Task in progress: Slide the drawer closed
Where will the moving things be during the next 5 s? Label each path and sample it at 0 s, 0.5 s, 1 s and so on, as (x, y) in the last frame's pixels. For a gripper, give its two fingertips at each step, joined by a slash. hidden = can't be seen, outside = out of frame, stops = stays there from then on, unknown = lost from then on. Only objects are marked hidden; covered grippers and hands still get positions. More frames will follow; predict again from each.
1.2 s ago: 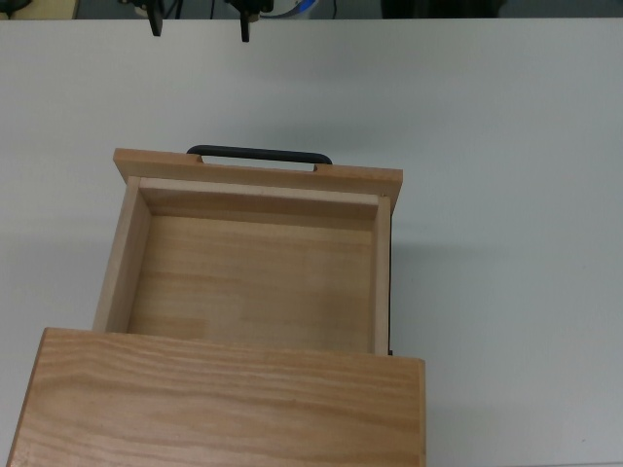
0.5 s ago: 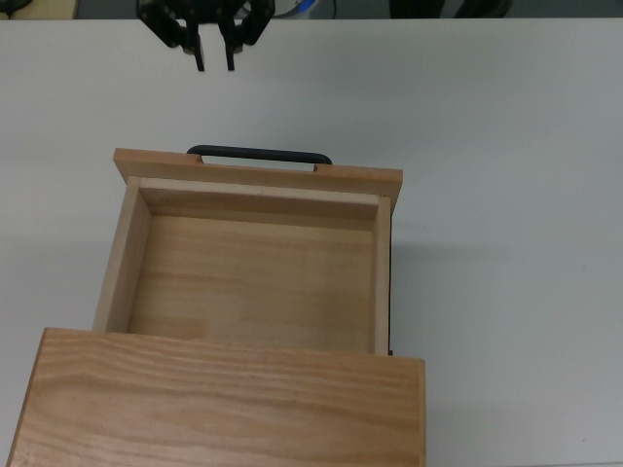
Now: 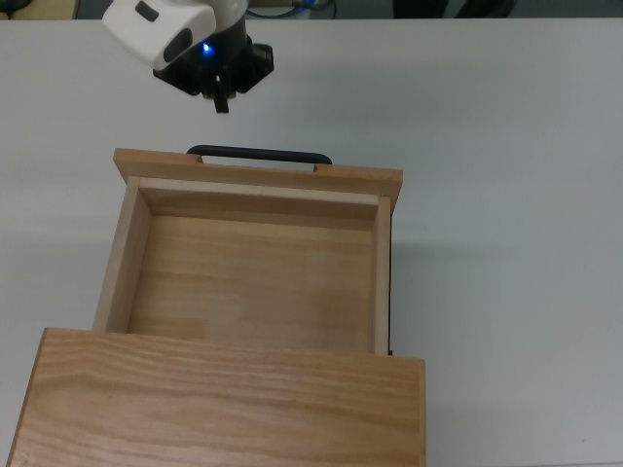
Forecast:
wooden drawer with black handle: (252, 255) (252, 255) (244, 317) (232, 399) (226, 440) stops
gripper: (223, 108)/(224, 108) (231, 149)/(231, 149) (234, 201)/(235, 201) (228, 304)/(229, 304) (217, 357)/(217, 357) (221, 335)/(221, 335) (229, 217)/(229, 217) (236, 84)/(237, 83) (209, 65)/(252, 64) (187, 58)/(266, 57) (184, 58)/(263, 57)

